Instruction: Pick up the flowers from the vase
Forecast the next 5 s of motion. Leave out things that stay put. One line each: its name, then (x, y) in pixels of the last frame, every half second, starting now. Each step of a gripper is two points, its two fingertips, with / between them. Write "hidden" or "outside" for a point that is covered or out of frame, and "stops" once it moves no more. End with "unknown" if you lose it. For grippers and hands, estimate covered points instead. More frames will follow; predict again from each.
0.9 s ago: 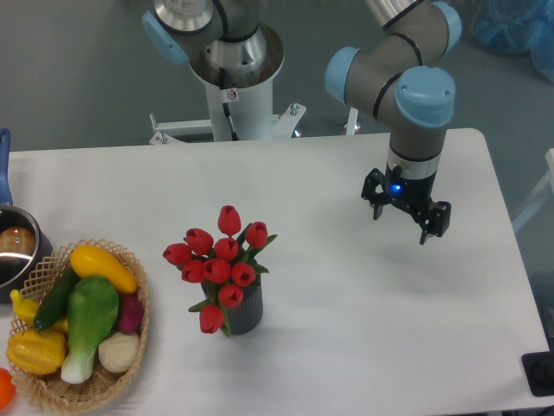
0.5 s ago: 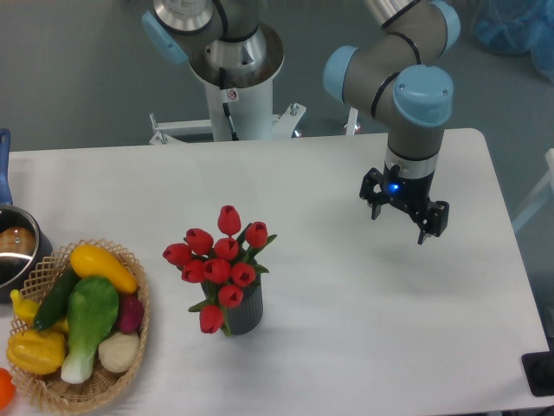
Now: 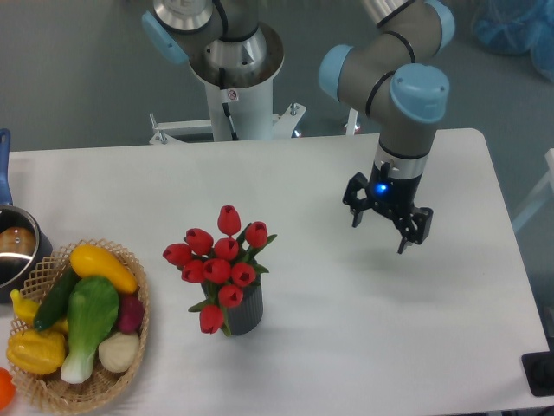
red tulip bouquet: (222, 268) (222, 268) (222, 268) (222, 268) (223, 268) (223, 270) (231, 276) (242, 264) (256, 239) (284, 211) (315, 183)
gripper: (398, 249)/(356, 226) (364, 258)/(323, 231) (323, 260)/(282, 232) (278, 267)/(237, 233) (262, 276)/(222, 237) (250, 280)/(228, 257) (243, 268)/(243, 268) (248, 257)/(248, 257) (260, 231)/(260, 231) (274, 203)/(274, 203) (298, 168)/(298, 168)

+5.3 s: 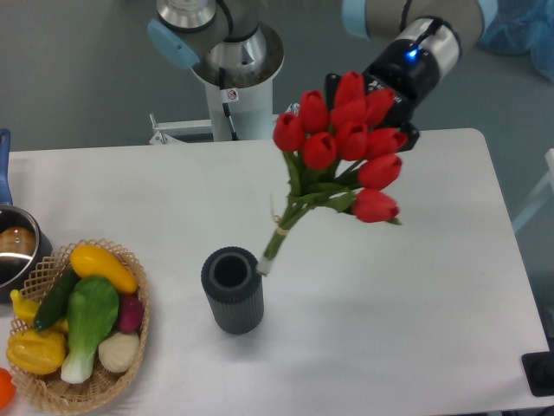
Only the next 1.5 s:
red tulip bouquet: (336, 165) (377, 183) (418, 202) (450, 217)
gripper: (328, 158)/(328, 158) (384, 178)/(384, 178) (428, 199)/(428, 199) (441, 210)/(441, 210)

